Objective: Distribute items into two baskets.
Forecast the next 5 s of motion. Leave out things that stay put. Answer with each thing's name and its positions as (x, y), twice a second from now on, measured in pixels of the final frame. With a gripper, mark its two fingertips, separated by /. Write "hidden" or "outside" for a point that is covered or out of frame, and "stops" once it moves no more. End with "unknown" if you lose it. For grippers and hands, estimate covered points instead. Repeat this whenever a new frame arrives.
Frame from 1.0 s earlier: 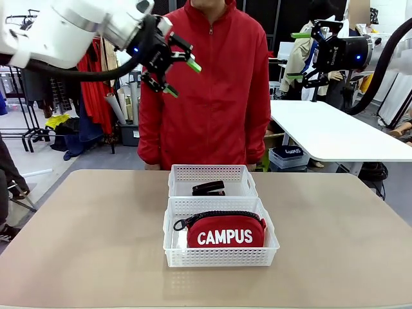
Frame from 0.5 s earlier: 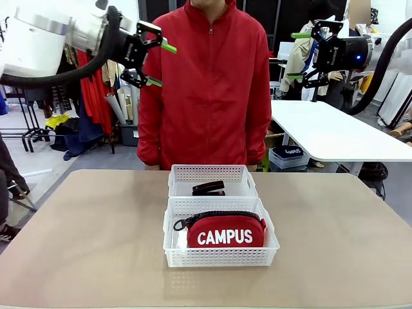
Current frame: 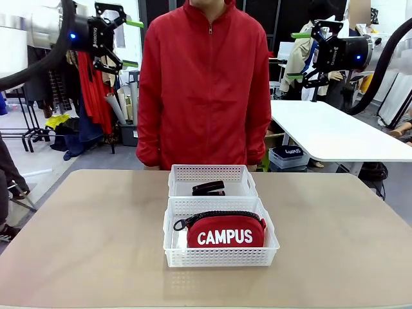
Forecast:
robot's left gripper: (143, 28)/(138, 64) (135, 26)/(133, 62) (125, 21)/(127, 59) stops

